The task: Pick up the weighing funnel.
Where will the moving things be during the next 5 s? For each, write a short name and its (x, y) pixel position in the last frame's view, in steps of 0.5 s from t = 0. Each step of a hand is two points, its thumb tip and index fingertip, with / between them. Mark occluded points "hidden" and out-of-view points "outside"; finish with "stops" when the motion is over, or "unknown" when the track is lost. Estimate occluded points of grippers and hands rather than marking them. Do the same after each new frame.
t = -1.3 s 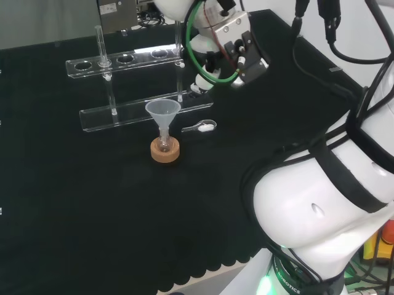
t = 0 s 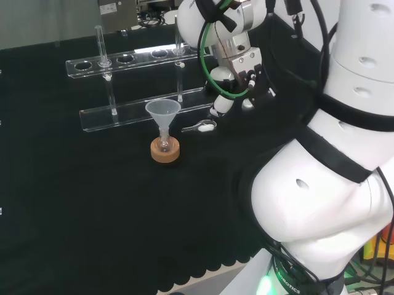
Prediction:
five-fingered robot hand: (212, 118)/(209, 93) (212, 122)/(208, 100) (209, 126)/(205, 105) (207, 129)/(203, 111) (205, 132)/(203, 114) (204, 133)/(203, 116) (204, 134)/(203, 117) (203, 135)/(203, 119) stops

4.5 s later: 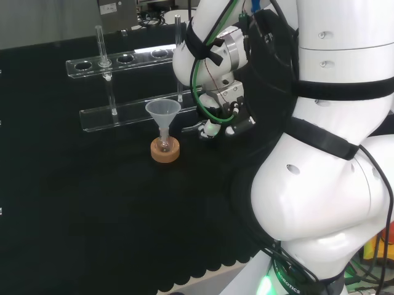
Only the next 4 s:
clear glass weighing funnel with white powder: (202, 127) (202, 126) (202, 126) (203, 126) (205, 125) (207, 123) (210, 116) (214, 110) (216, 106)
five-fingered robot hand: (203, 136)/(204, 121) (204, 135)/(204, 121) (204, 135)/(205, 122) (205, 135)/(206, 121) (206, 134)/(207, 121) (208, 132)/(209, 118) (212, 125)/(212, 111) (216, 118)/(214, 104) (219, 114)/(216, 100)

